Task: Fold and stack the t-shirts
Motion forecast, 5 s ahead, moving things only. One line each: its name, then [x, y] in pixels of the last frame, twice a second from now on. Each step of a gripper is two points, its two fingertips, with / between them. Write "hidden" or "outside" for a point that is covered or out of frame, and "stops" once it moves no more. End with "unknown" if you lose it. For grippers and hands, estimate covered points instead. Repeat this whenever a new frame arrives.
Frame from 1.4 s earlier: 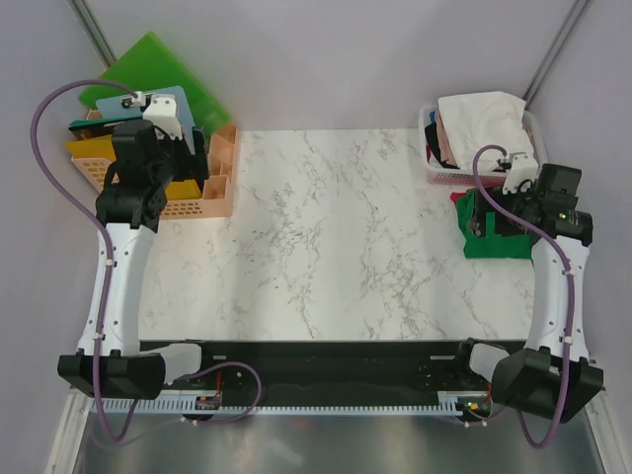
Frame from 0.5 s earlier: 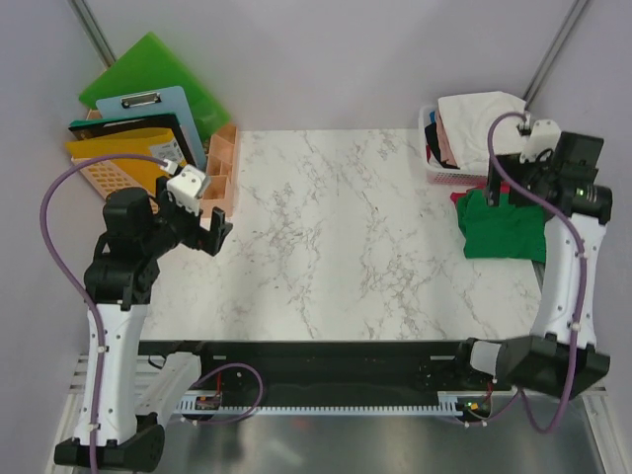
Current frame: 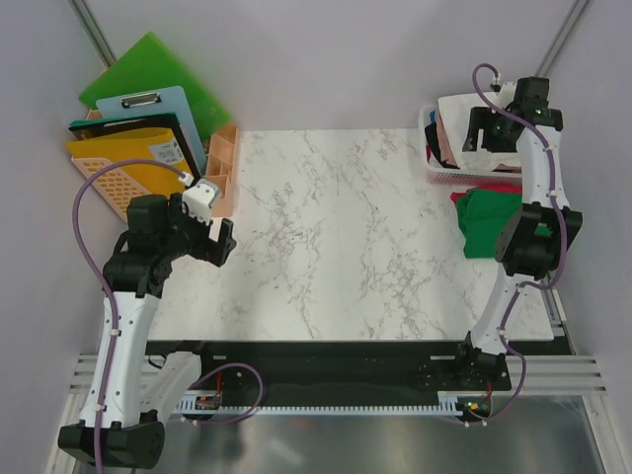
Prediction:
white t-shirt with brushstroke print: [484, 131] [480, 144] [477, 156] [472, 167] [460, 174] [447, 191] [431, 230] [417, 263] stops
robot's left gripper: [203, 224]/[235, 241] [207, 225]/[238, 241] [209, 230]/[239, 245] [211, 237]/[241, 253] stops
robot's right gripper: [465, 149]/[492, 149] [467, 150]/[484, 151] [475, 152]/[475, 152] [530, 105]/[530, 105] [518, 128]/[518, 128] [503, 152]/[503, 152] [460, 147]/[496, 128] [463, 213]/[494, 190] [455, 292]/[469, 277] [458, 314]/[472, 294] [432, 305]/[440, 289]

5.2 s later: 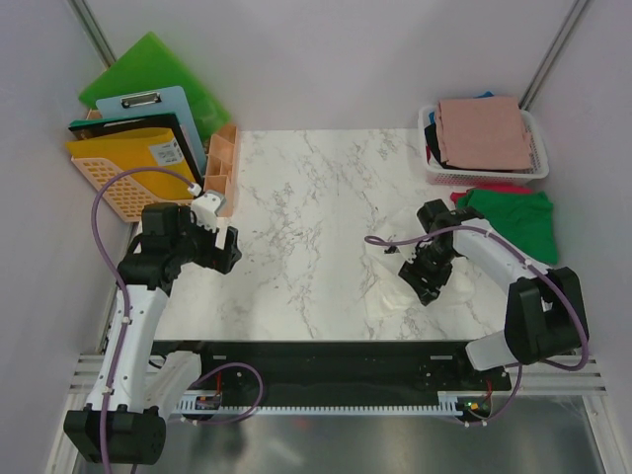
white t-shirt with brushstroke print: [417, 263] [417, 263] [417, 263] [417, 263] [417, 263] [417, 263] [417, 263] [417, 263] [359, 274] [346, 274] [388, 258]
robot's right gripper: [423, 303]/[430, 288] [408, 300]/[416, 284] [416, 294]/[416, 294] [384, 211]/[384, 211] [396, 294]/[405, 271] [403, 309]/[409, 292] [395, 316]/[402, 295] [394, 300]/[394, 300] [342, 244]/[342, 244] [346, 177]/[346, 177] [451, 157]/[457, 152]

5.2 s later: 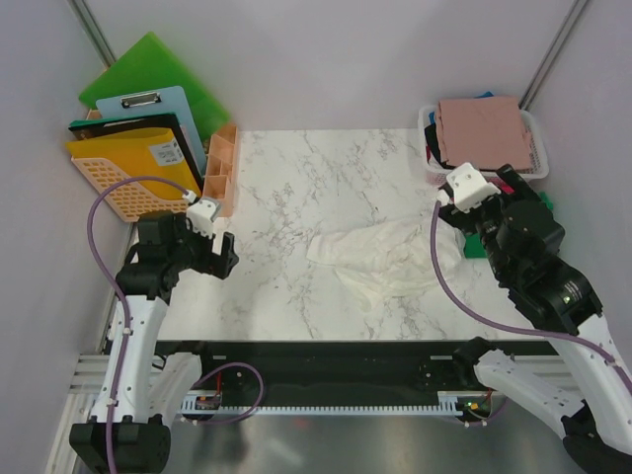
white t-shirt with brushstroke print: [393, 257] [395, 260] [395, 260] [395, 260] [395, 260] [384, 257] [340, 255] [266, 257] [241, 260] [245, 263] [246, 265]
robot's left gripper: [207, 244]/[237, 258] [255, 242]/[272, 253] [298, 259]/[310, 261] [303, 255]/[316, 255] [319, 263]/[325, 263] [309, 258]/[309, 258] [278, 198]/[278, 198] [218, 181]/[218, 181] [229, 194]/[229, 194] [229, 204]/[229, 204] [228, 210]/[228, 210]
robot's right gripper: [468, 193]/[506, 169] [454, 227]/[485, 204] [460, 235]/[492, 214] [459, 240]/[489, 219] [457, 236]/[487, 216] [454, 241]/[483, 222] [448, 253]/[474, 235] [442, 259]/[468, 241] [410, 269]/[427, 248] [338, 265]/[348, 244] [308, 249]/[317, 231]

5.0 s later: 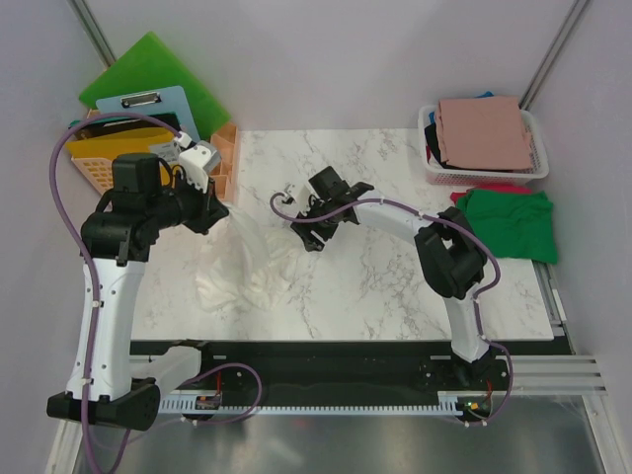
white t-shirt with brushstroke print: [246, 265] [246, 265] [298, 243] [342, 259] [366, 271] [342, 272] [333, 278] [318, 289] stops
robot's left gripper: [228, 210]/[228, 210] [228, 209]/[228, 209] [230, 218]/[230, 218] [202, 187]/[202, 187] [168, 212]/[168, 212] [182, 213]/[182, 213] [169, 233]/[169, 233] [186, 201]/[186, 201] [217, 211]/[217, 211] [196, 203]/[220, 213] [193, 210]/[219, 221]
robot's right gripper: [308, 249]/[317, 231] [299, 247]/[299, 247] [347, 195]/[347, 195] [493, 179]/[493, 179] [511, 195]/[511, 195] [456, 210]/[456, 210] [477, 214]/[477, 214] [444, 202]/[444, 202] [402, 206]/[402, 206] [404, 189]/[429, 174] [387, 274]/[401, 256]

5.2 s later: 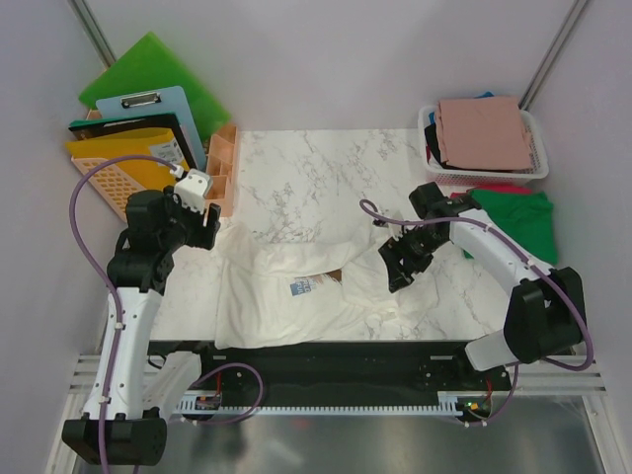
robot's left gripper: [192, 212]/[219, 223] [194, 213]/[220, 224] [194, 213]/[220, 224] [195, 217]/[220, 228] [195, 226]/[221, 236] [213, 235]/[235, 245] [203, 235]/[225, 240] [207, 244]/[227, 247] [215, 240]/[226, 242] [206, 236]/[222, 238] [206, 239]/[221, 241]
robot's right gripper: [390, 289]/[403, 274] [397, 297]/[408, 285] [388, 300]/[399, 289] [390, 282]/[390, 282] [376, 218]/[376, 218] [366, 222]/[366, 222] [370, 230]/[370, 230] [369, 232]/[369, 232] [369, 234]/[369, 234] stops

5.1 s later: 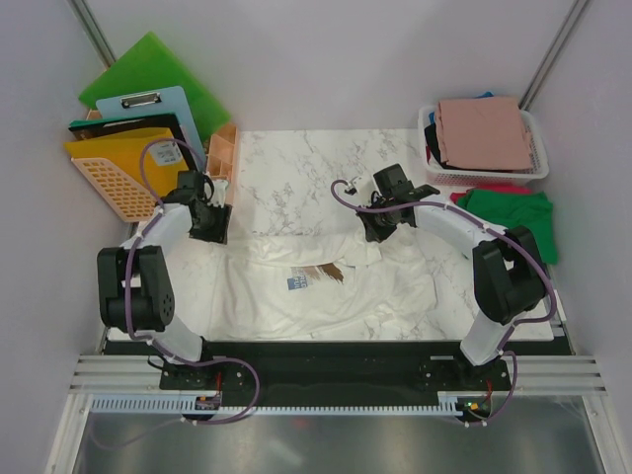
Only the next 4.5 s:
white t-shirt with brushstroke print: [319, 281] [319, 281] [318, 280] [317, 278] [317, 274] [314, 250] [344, 272] [313, 279] [343, 243] [355, 215]
robot's left gripper: [210, 239]/[226, 242] [198, 237]/[215, 240] [202, 233]/[218, 236] [212, 229]/[212, 229] [215, 231]/[215, 231] [178, 188]/[178, 188] [90, 215]/[90, 215] [97, 222]/[97, 222] [114, 221]/[114, 221] [125, 217]/[125, 217]
robot's right gripper: [368, 238]/[368, 238] [368, 239]/[368, 239] [368, 240]/[368, 240] [368, 241]/[368, 241] [370, 235]/[370, 235] [437, 170]/[437, 170] [564, 186]/[564, 186] [567, 159]/[567, 159] [541, 89]/[541, 89] [547, 67]/[547, 67]

